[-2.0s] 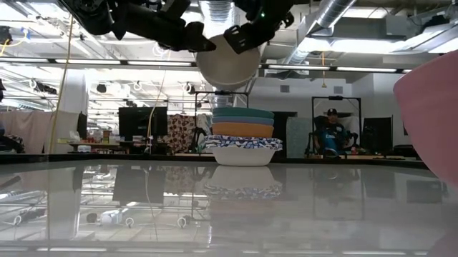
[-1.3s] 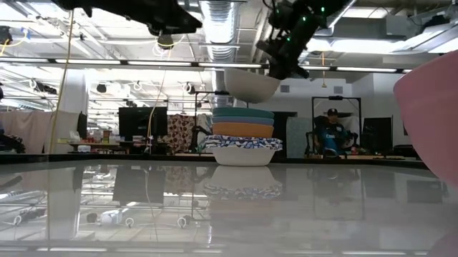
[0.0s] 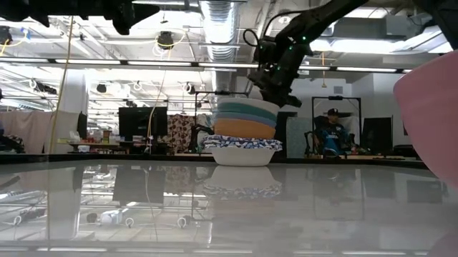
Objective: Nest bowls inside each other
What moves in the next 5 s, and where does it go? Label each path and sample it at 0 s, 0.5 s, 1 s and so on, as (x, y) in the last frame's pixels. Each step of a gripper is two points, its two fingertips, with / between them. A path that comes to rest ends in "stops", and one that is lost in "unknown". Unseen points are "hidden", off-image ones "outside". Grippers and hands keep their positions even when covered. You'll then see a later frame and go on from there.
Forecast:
robot's left gripper: (158, 9)/outside (158, 10)/outside (158, 18)/(154, 4) (154, 20)/(148, 5) (153, 24)/(148, 10) (153, 25)/(148, 10) (153, 30)/(147, 14) stops
robot's right gripper: (261, 120)/(262, 121) (250, 111)/(257, 116) (283, 82)/(291, 89) (365, 66)/(372, 72) outside outside outside outside outside outside outside

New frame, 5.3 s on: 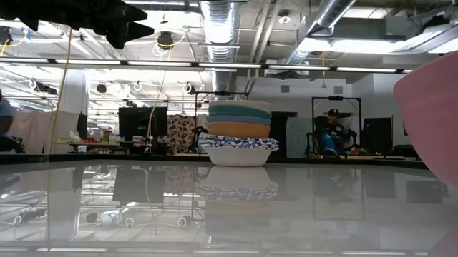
red-orange bowl: hidden hidden hidden hidden hidden hidden (266, 87) (240, 78) (243, 98) (242, 105) (240, 111)
pink bowl: (440, 114) (440, 114) (440, 114) (433, 116) (415, 118) (401, 119) stops
robot's left gripper: (153, 31)/(147, 17) (153, 33)/(147, 20) (153, 33)/(147, 20) (153, 33)/(147, 20) (152, 36)/(147, 22) (151, 44)/(150, 33) (149, 49)/(150, 40) (148, 54)/(148, 44) stops
robot's right gripper: outside outside outside outside outside (355, 141)/(355, 142) (285, 83)/(286, 83) (261, 87)/(262, 88) (264, 101)/(264, 101) (258, 102)/(261, 104) (256, 99)/(262, 104)

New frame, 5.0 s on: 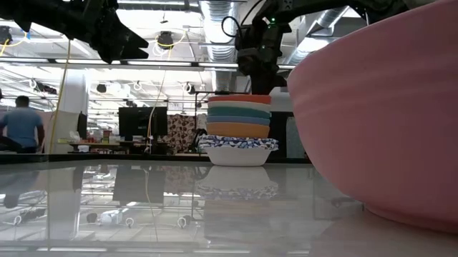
robot's left gripper: (147, 55)/(148, 46) (147, 56)/(147, 46) (146, 60)/(146, 51) (146, 61)/(146, 50) (145, 61)/(146, 51) (145, 62)/(145, 52) (141, 70)/(141, 60) stops
robot's right gripper: (256, 99)/(262, 104) (259, 74)/(263, 77) (255, 94)/(258, 96) (253, 98)/(256, 100) (253, 99)/(256, 101) (279, 67)/(282, 70) (317, 56)/(317, 61) (325, 43)/(324, 58) (370, 106)/(356, 118) (364, 82)/(350, 103) (380, 99)/(358, 121)

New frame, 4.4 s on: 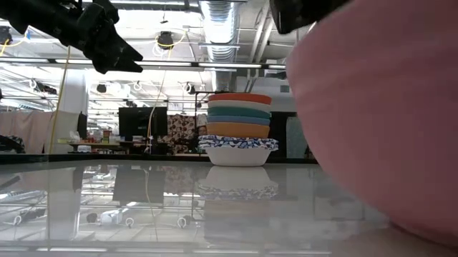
pink bowl: (403, 114) (403, 112) (405, 112) (346, 61) (241, 50) (240, 91) (240, 99) stops
robot's left gripper: (142, 69)/(142, 59) (142, 69)/(142, 59) (142, 69)/(142, 59) (142, 69)/(142, 59) (142, 69)/(142, 59) (142, 70)/(142, 59) (142, 70)/(142, 59) (146, 59)/(147, 45) (148, 37)/(151, 23) (152, 18)/outside (162, 42)/(152, 22)
robot's right gripper: (371, 93)/(356, 111) (361, 87)/(344, 111) (397, 133)/(383, 142) (321, 98)/(321, 99) (256, 58)/(256, 59) (257, 99)/(258, 99) (258, 97)/(263, 101) (258, 49)/(262, 55) outside outside/(316, 0) outside/(344, 8)

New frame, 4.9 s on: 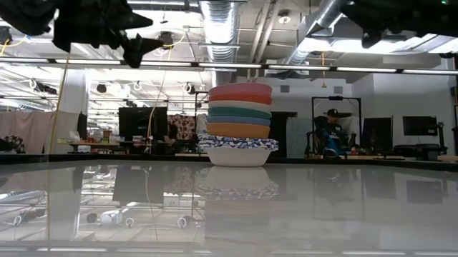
robot's left gripper: (161, 40)/(152, 20) (165, 49)/(155, 30) (134, 44)/(120, 22) (125, 65)/(117, 44) (127, 85)/(124, 67) (126, 86)/(122, 69) (126, 86)/(121, 69) (125, 80)/(116, 63) (125, 84)/(117, 67) stops
robot's right gripper: outside/(336, 10) outside/(366, 3) (372, 10)/(363, 20) (372, 12)/(363, 23) (370, 28)/(363, 38) (356, 69)/(352, 76) (356, 68)/(352, 74) (362, 68)/(354, 73) stops

